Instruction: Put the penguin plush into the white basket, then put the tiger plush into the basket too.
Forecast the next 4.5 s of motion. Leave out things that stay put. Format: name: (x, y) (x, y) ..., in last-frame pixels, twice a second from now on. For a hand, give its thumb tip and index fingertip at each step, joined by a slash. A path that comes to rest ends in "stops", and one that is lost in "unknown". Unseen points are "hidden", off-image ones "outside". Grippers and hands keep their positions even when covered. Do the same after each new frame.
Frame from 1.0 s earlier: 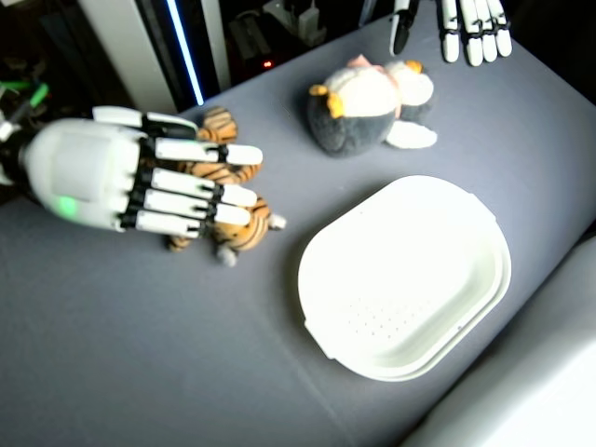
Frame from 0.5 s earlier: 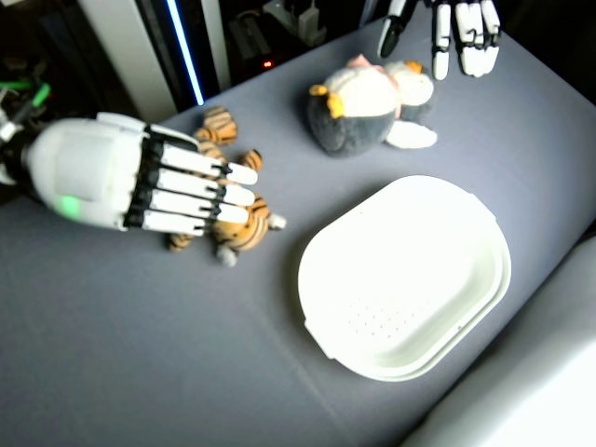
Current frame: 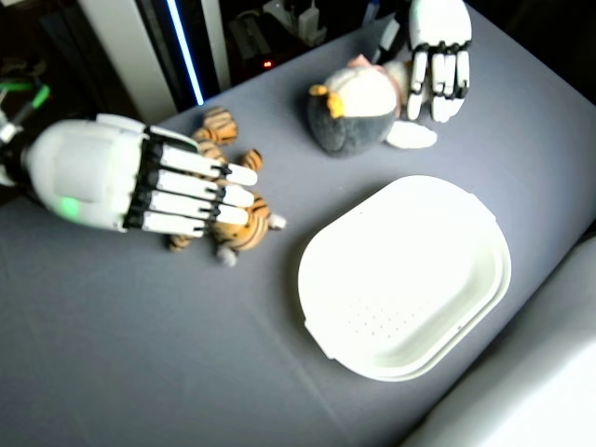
grey and white penguin plush: (370, 106) (385, 95) (455, 132) (463, 198) stops
orange striped tiger plush: (216, 187) (216, 187) (216, 187) (216, 187) (216, 187) (216, 187) (239, 187) (303, 225) (360, 278) (356, 282)
left robot hand: (198, 147)/(256, 178) (199, 144)/(257, 175) (199, 149)/(256, 183) (197, 151)/(255, 183) (188, 101)/(244, 90) (184, 144)/(235, 141) (218, 152)/(257, 154) (280, 171)/(315, 175) (339, 182)/(398, 200) (324, 150)/(423, 174)
right robot hand: (376, 65)/(413, 118) (410, 54)/(431, 84) (469, 75)/(517, 107) (452, 133)/(524, 170) (402, 90)/(468, 107) (402, 72)/(475, 69) (400, 72)/(470, 71) (399, 72)/(470, 74) (398, 72)/(467, 70) (399, 74)/(464, 64)

